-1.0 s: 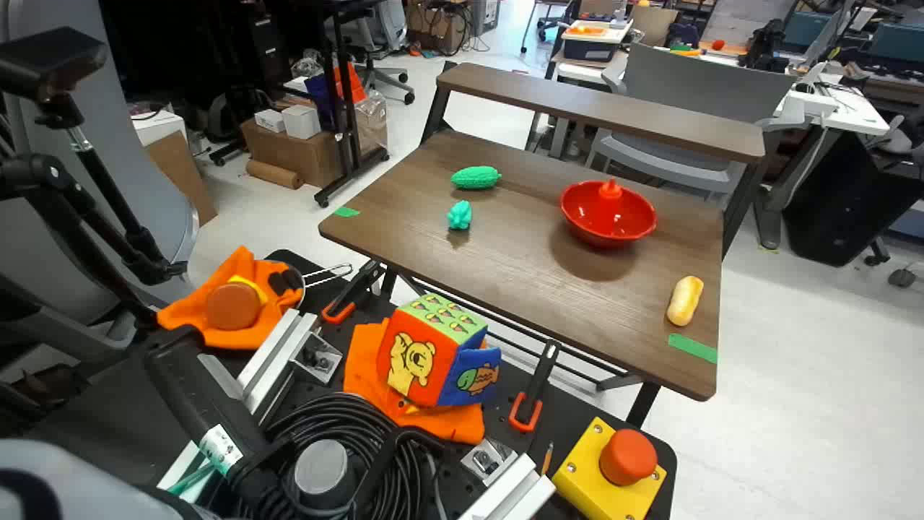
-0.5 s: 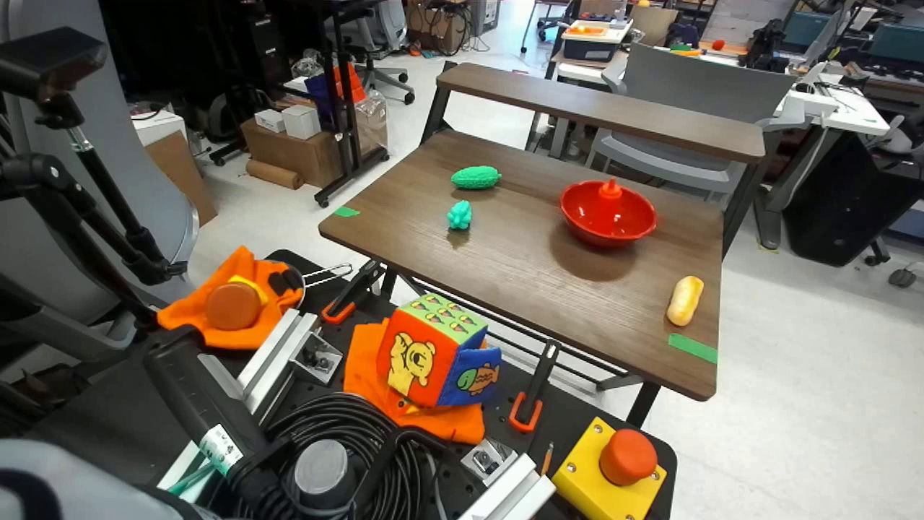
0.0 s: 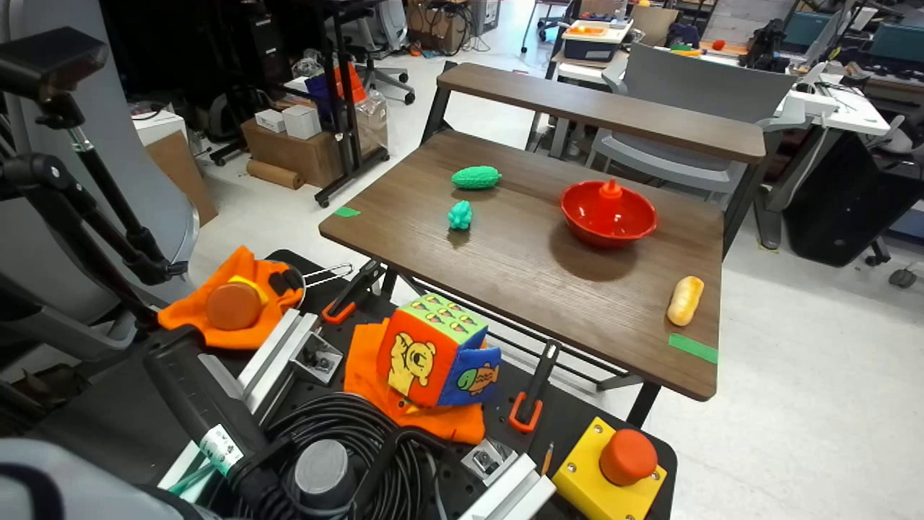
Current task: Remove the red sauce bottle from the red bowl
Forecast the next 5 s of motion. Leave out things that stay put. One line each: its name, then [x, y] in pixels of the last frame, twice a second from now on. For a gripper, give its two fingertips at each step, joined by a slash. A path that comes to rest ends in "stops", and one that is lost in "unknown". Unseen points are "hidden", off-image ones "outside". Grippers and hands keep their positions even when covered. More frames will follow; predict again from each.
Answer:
red sauce bottle: [606, 209] [606, 209] [606, 209] [606, 209] [606, 209] [606, 209] [606, 209] [607, 205] [612, 157] [599, 138] [579, 181]
gripper: outside [654, 41]/[582, 9] [658, 119]/[596, 96] [664, 160]/[603, 144] [648, 182]/[589, 170] [639, 198]/[583, 189] [634, 205]/[583, 198] [618, 211]/[596, 207] [627, 159]/[602, 156] [617, 136]/[589, 130] [595, 185]/[568, 178]

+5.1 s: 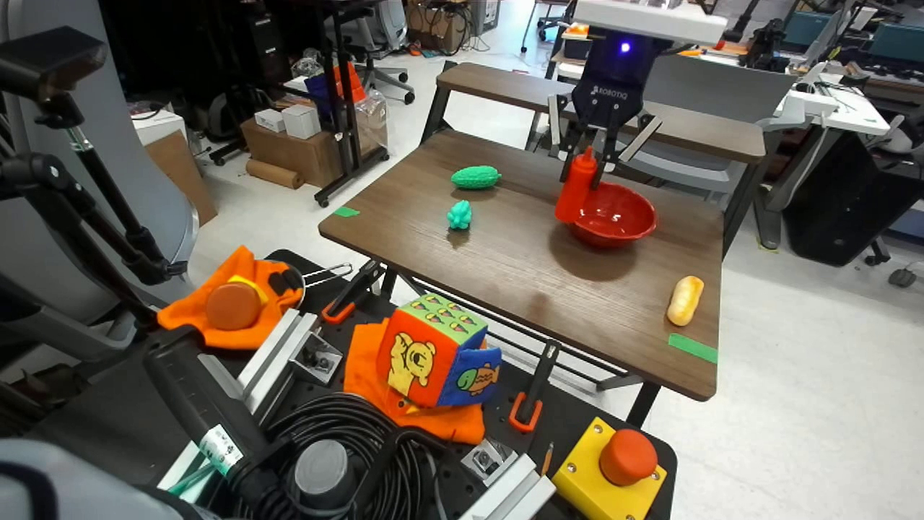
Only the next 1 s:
red sauce bottle: [576, 188] [557, 224] [555, 239]
gripper: [592, 191]/[565, 184] [565, 229]/[541, 222] [569, 242]/[545, 236]

